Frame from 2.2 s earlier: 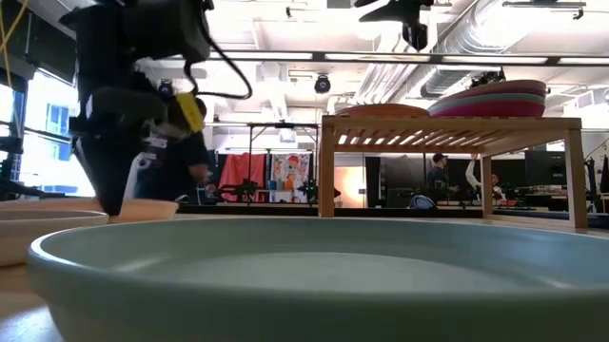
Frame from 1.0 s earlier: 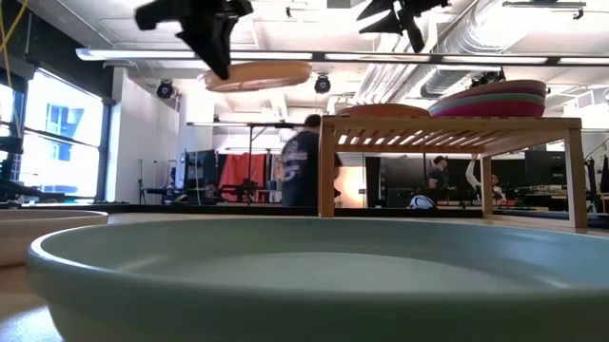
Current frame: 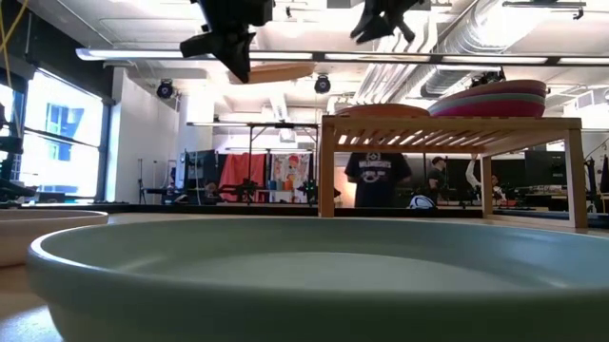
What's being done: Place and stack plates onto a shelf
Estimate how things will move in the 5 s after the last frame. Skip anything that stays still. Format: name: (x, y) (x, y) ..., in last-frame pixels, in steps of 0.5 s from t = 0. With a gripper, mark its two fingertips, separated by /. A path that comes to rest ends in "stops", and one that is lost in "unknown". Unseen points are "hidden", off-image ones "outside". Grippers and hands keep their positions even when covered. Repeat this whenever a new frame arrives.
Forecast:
peach plate: (271, 73) (280, 75) (281, 74) (281, 74) (284, 73) (290, 71) (293, 69) (296, 70) (301, 78) (319, 87) (350, 90)
robot's left gripper: (247, 81)/(247, 81) (248, 83)/(248, 83) (252, 81)/(252, 81) (249, 82)/(249, 82) (254, 82)/(254, 82) (260, 79)/(260, 79) (262, 80)/(260, 81) (261, 81)/(260, 81) (264, 80)/(260, 84) (261, 78)/(257, 82) (256, 81)/(253, 85)
robot's right gripper: (351, 38)/(355, 42) (330, 63)/(335, 68) (326, 63)/(331, 68) (330, 59)/(335, 63) (325, 57)/(330, 62) (327, 64)/(330, 67) (329, 66)/(329, 66) (332, 68)/(332, 68) (333, 69)/(333, 69) (347, 77)/(347, 77) (376, 77)/(376, 77)

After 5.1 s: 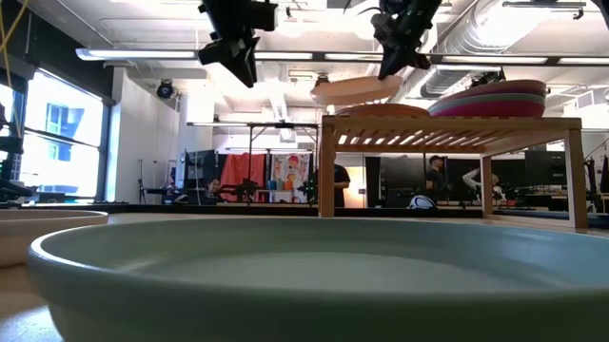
peach plate: (356, 90) (369, 90) (370, 93) (379, 103) (379, 110) (378, 110) (377, 110) (377, 110) (377, 110) (377, 110) hidden
robot's left gripper: (254, 82)/(252, 86) (248, 88)/(246, 92) (248, 90)/(246, 94) (248, 90)/(246, 94) (249, 91)/(246, 94) (249, 91)/(246, 94) (209, 109)/(209, 108) (148, 135)/(147, 135) (90, 139)/(87, 138) (78, 139)/(76, 139) (73, 138)/(70, 137)
robot's right gripper: (380, 80)/(380, 80) (396, 83)/(396, 83) (389, 96)/(389, 96) (400, 114)/(400, 114) (396, 116)/(396, 116) (391, 113)/(396, 118) (381, 66)/(385, 75) (384, 36)/(387, 48) (381, 13)/(388, 27) (376, 35)/(385, 51) (386, 157)/(394, 161)

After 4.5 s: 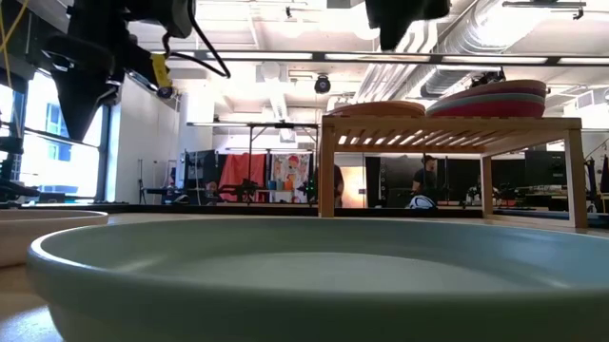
green plate: (338, 283) (338, 283) (338, 283) (339, 283) (354, 274) (399, 231) (387, 177) (374, 124) (366, 82) (371, 94) (372, 104)
robot's left gripper: (78, 139)/(76, 139) (73, 138)/(70, 137) (73, 137)/(69, 137) (73, 137)/(69, 137) (78, 138)/(74, 138) (79, 139)/(75, 138) (89, 140)/(85, 139) (99, 141)/(95, 140) (124, 145)/(123, 144) (132, 148)/(133, 148) (134, 150)/(136, 149)
robot's right gripper: (376, 35)/(385, 51) (386, 157)/(394, 161) (357, 185)/(368, 187) (389, 242)/(398, 240) (406, 250)/(408, 250) (413, 146)/(413, 146) (390, 76)/(390, 76) (384, 60)/(384, 60) (401, 84)/(401, 84) (404, 99)/(404, 99) (403, 105)/(403, 105)

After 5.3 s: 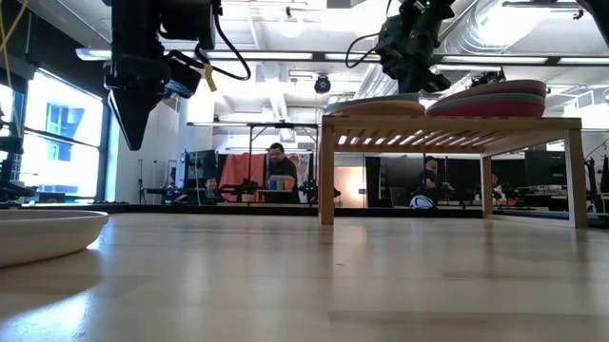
beige plate: (33, 237) (33, 237) (33, 237) (33, 237) (33, 237) (33, 237) (33, 237) (33, 237) (34, 237) (55, 228) (76, 219)
robot's left gripper: (135, 150)/(136, 149) (131, 149)/(132, 147) (102, 140)/(101, 137) (40, 167)/(33, 164) (2, 194)/outside outside outside (13, 220)/(3, 218) (20, 225)/(11, 224) (19, 235)/(15, 235) (78, 199)/(78, 199)
robot's right gripper: (402, 105)/(403, 105) (397, 100)/(404, 105) (371, 47)/(377, 55) (358, 18)/(365, 28) (354, 5)/(362, 16) stops

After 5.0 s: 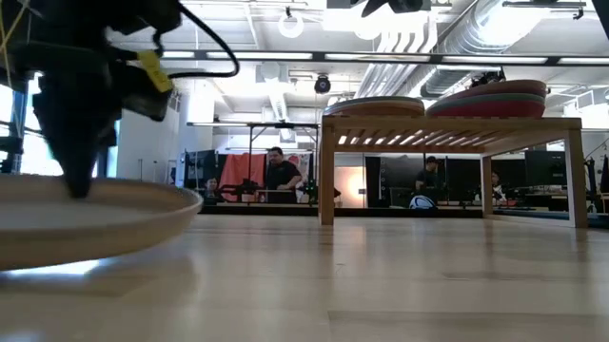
beige plate: (76, 219) (213, 135) (270, 86) (279, 79) (282, 79) (284, 80) (287, 81) (288, 81) (292, 83) (311, 85) (333, 86)
robot's left gripper: (78, 199)/(78, 199) (196, 132)/(196, 132) (241, 85)/(241, 85) (246, 81)/(246, 81) (245, 81)/(245, 81) (245, 81)/(246, 81) (247, 81)/(248, 80) (248, 81)/(250, 80) (252, 81)/(255, 79) (256, 77)/(262, 73) (257, 71)/(263, 66)
robot's right gripper: (354, 6)/(362, 16) (356, 13)/(362, 22) (354, 27)/(362, 33) (333, 41)/(340, 46) (324, 63)/(331, 68) (325, 71)/(326, 71) (327, 72)/(327, 72) (330, 73)/(330, 73) (334, 74)/(334, 74) (338, 77)/(338, 77) (348, 74)/(348, 74)

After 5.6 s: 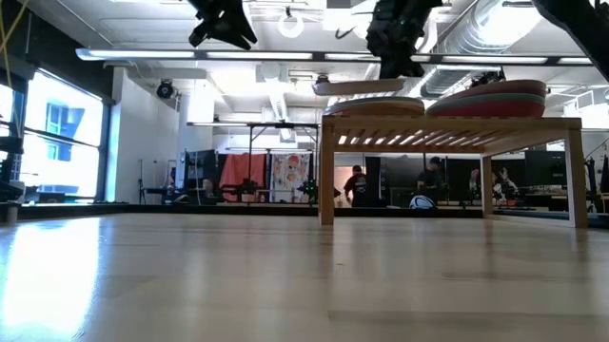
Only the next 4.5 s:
beige plate: (360, 87) (364, 96) (365, 97) (366, 96) (371, 95) stops
robot's right gripper: (379, 86)/(379, 86) (384, 100)/(384, 100) (386, 102)/(386, 102) (389, 94)/(389, 94) (397, 91)/(397, 91) (402, 101)/(402, 101) (396, 101)/(396, 101) (400, 108)/(400, 108) stops

